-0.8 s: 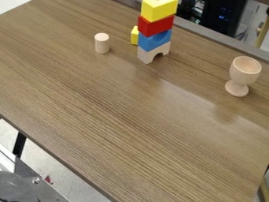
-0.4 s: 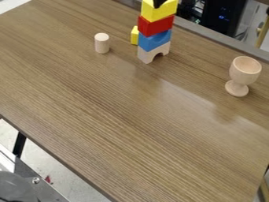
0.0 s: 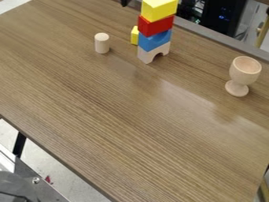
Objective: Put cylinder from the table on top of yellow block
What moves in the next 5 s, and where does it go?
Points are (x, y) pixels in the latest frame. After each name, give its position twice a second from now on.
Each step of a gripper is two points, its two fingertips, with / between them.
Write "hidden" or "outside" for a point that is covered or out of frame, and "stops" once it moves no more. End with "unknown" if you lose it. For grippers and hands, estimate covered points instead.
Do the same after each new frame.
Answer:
black robot gripper: (100, 0)/(124, 6) (85, 8)/(108, 17) (85, 18)/(106, 26) (89, 28)/(107, 36) (93, 38)/(108, 45) outside outside outside outside outside outside

